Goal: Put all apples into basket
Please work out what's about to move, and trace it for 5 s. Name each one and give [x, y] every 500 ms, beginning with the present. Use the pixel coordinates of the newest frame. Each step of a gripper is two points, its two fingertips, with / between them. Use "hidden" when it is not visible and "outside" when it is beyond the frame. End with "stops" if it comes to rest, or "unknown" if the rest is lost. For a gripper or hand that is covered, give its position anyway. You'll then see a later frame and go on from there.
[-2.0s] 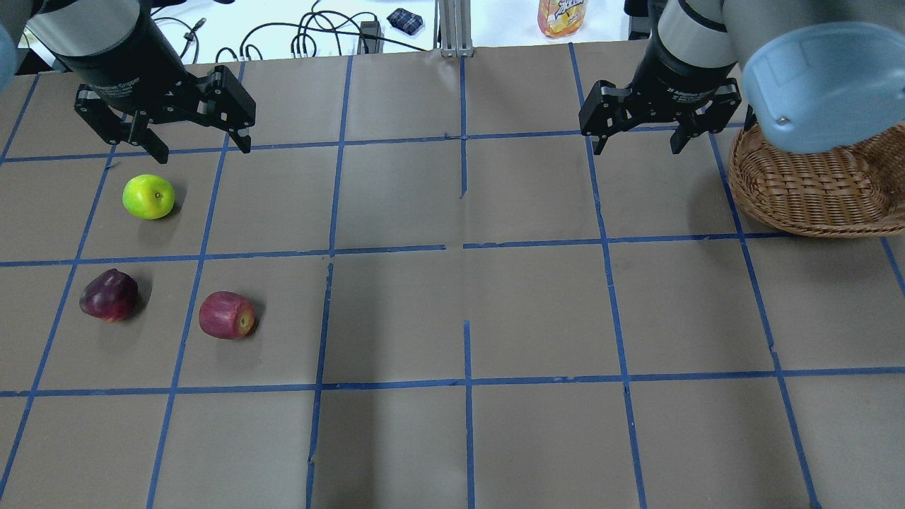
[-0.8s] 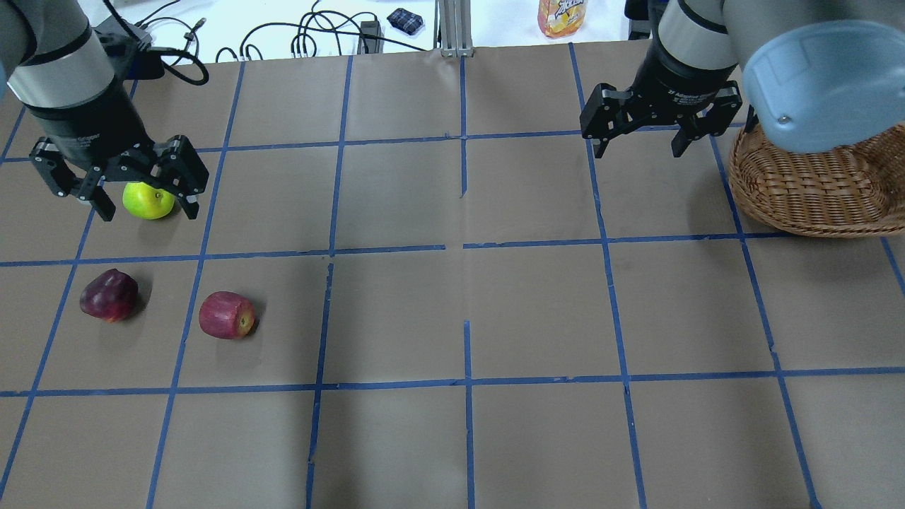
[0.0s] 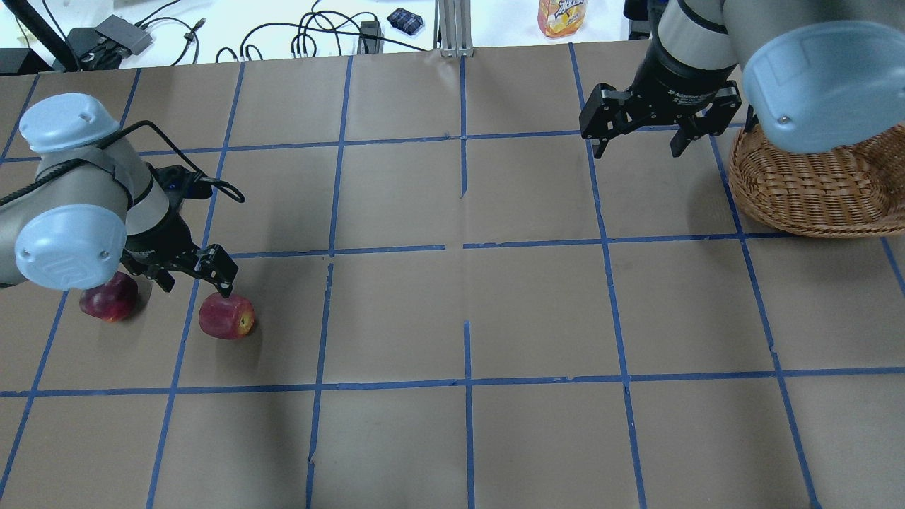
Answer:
red apple: [226, 315] [226, 315] [227, 306] [235, 295] [340, 267] [409, 252] [464, 255] [464, 246] stops
robot's left gripper: [172, 286]/[226, 290] [194, 301]/[244, 308] [200, 310]/[248, 313] [212, 292]/[249, 292] [316, 260]/[352, 251] [421, 249]/[456, 238] [441, 253]/[481, 245] [373, 210]/[425, 203] [199, 206]/[257, 197] [61, 251]/[120, 243] [55, 279]/[109, 271]
robot's right gripper: [599, 151]/[671, 151] [599, 151]/[670, 150] [598, 150]/[670, 149] [598, 150]/[669, 150] [599, 150]/[670, 150] [599, 151]/[671, 150] [598, 152]/[670, 152] [587, 157]/[655, 157] [488, 192]/[545, 195] [447, 218]/[499, 223] [444, 232]/[494, 236]

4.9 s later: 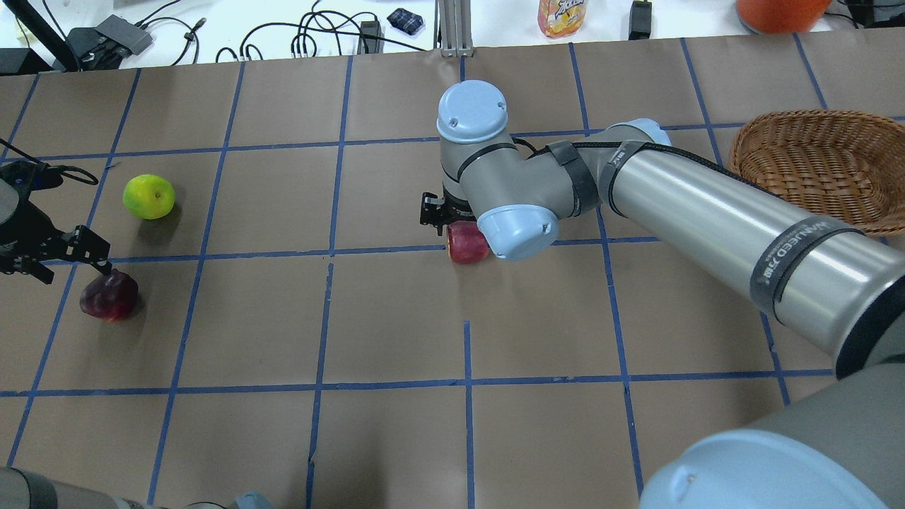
red apple: [468, 242] [469, 239] [486, 222] [591, 183] [680, 161] [806, 154] [836, 158] [846, 161] [843, 164] [848, 175] [863, 197]
dark purple-red apple: [109, 296] [109, 296] [109, 296] [111, 296] [111, 294] [130, 277] [235, 240] [328, 225] [414, 226] [464, 225] [472, 224]
robot's left gripper: [53, 278]/[107, 270] [72, 292]/[123, 284] [82, 299]/[131, 290] [86, 303]/[135, 295] [93, 306]/[134, 300] [105, 282]/[148, 279] [229, 240]/[271, 234] [372, 214]/[414, 203] [432, 231]/[472, 219] [433, 228]/[481, 213] [300, 169]/[353, 157]
robot's right gripper: [444, 230]/[494, 234] [447, 238]/[491, 241] [458, 218]/[495, 221] [574, 170]/[613, 173] [719, 153]/[757, 147] [807, 152]/[844, 145] [834, 158]/[867, 153] [842, 158]/[884, 149] [829, 157]/[875, 147] [743, 152]/[795, 143] [624, 168]/[681, 164]

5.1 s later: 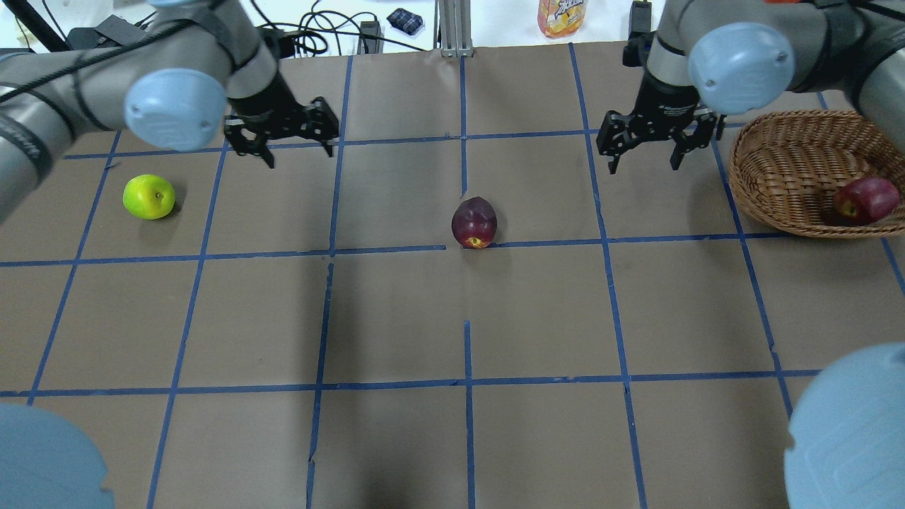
dark purple-red apple: [474, 223] [474, 223] [474, 223] [474, 223] [476, 219] [507, 198] [637, 174] [780, 176] [796, 185] [813, 188] [822, 186]
green apple: [149, 197] [149, 197] [149, 197] [149, 197] [149, 196] [149, 191] [189, 176] [282, 167] [390, 187] [450, 214] [462, 227]
robot's left gripper: [273, 164]/[326, 153] [103, 184]/[151, 181] [92, 196]/[132, 197] [115, 197]/[152, 197] [122, 201]/[158, 201] [127, 199]/[155, 200] [149, 178]/[179, 178] [253, 175]/[287, 165] [383, 192]/[422, 180] [445, 231]/[484, 220] [418, 214]/[469, 205]
robot's right gripper: [608, 170]/[665, 167] [501, 187]/[555, 194] [453, 200]/[503, 210] [450, 222]/[498, 229] [454, 228]/[500, 235] [474, 202]/[517, 208] [617, 170]/[665, 170] [765, 180]/[811, 171] [794, 190]/[845, 180] [794, 190]/[845, 180] [747, 191]/[798, 180]

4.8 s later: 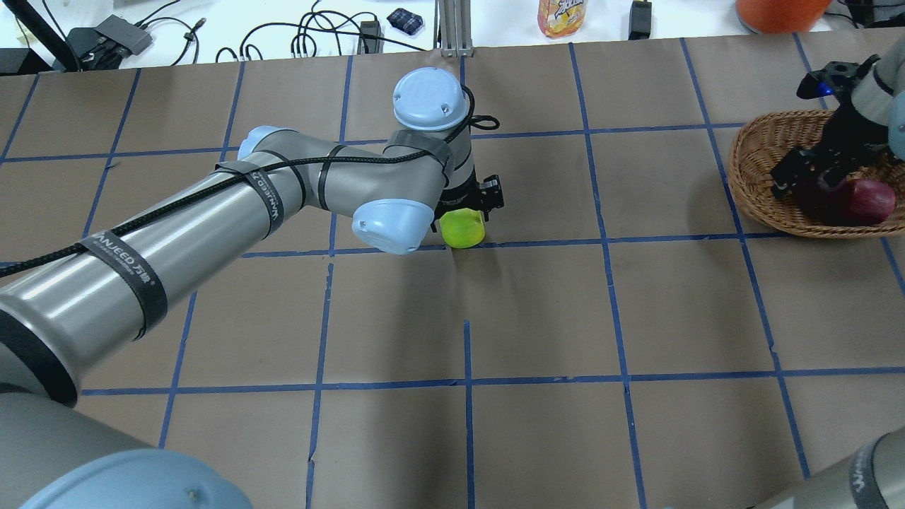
green apple: [462, 228] [462, 226] [462, 229] [462, 230] [462, 230] [459, 233] [480, 223] [513, 206] [584, 194] [687, 187] [791, 179]
robot's left gripper: [440, 229]/[482, 220] [377, 189]/[430, 182] [259, 160]/[318, 160] [205, 161]/[272, 161] [198, 155]/[270, 150] [193, 159]/[267, 153] [194, 168]/[268, 160] [191, 164]/[266, 157] [169, 157]/[248, 150] [175, 161]/[253, 154] [194, 154]/[268, 147]
robot's right gripper: [777, 192]/[828, 181] [679, 194]/[732, 187] [549, 195]/[602, 201] [473, 202]/[524, 215] [440, 211]/[490, 224] [435, 224]/[483, 234] [438, 231]/[480, 237] [484, 205]/[524, 208] [641, 172]/[684, 165] [766, 181]/[805, 171] [781, 182]/[820, 172]

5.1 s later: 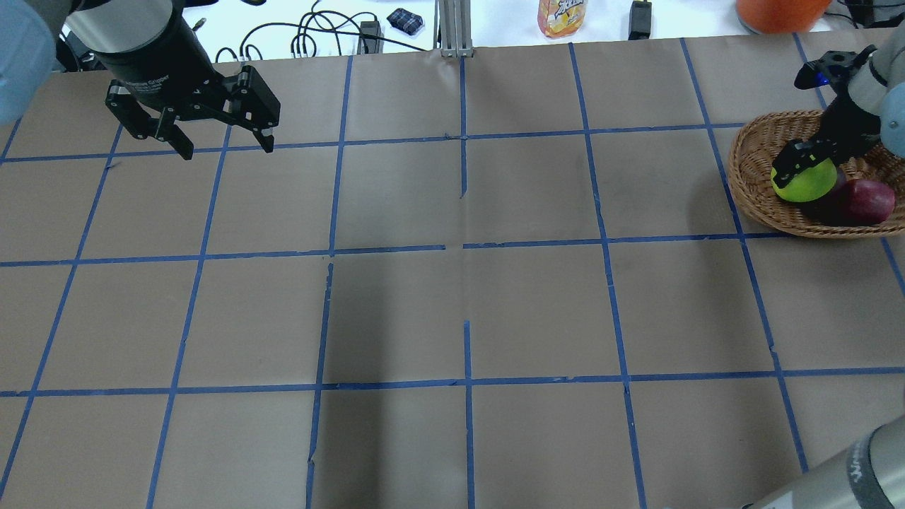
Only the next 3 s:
green apple: [805, 178] [796, 190] [787, 196] stops
robot's left gripper: [195, 153]/[268, 147] [193, 151]/[267, 144] [189, 150]/[264, 143] [186, 149]/[261, 142] [179, 166]/[256, 158] [177, 185]/[255, 179] [173, 186]/[252, 179]
robot's right gripper: [780, 182]/[820, 172] [776, 179]/[826, 167] [755, 153]/[814, 145] [652, 151]/[726, 152] [615, 166]/[692, 169] [602, 157]/[677, 165] [610, 155]/[687, 161]

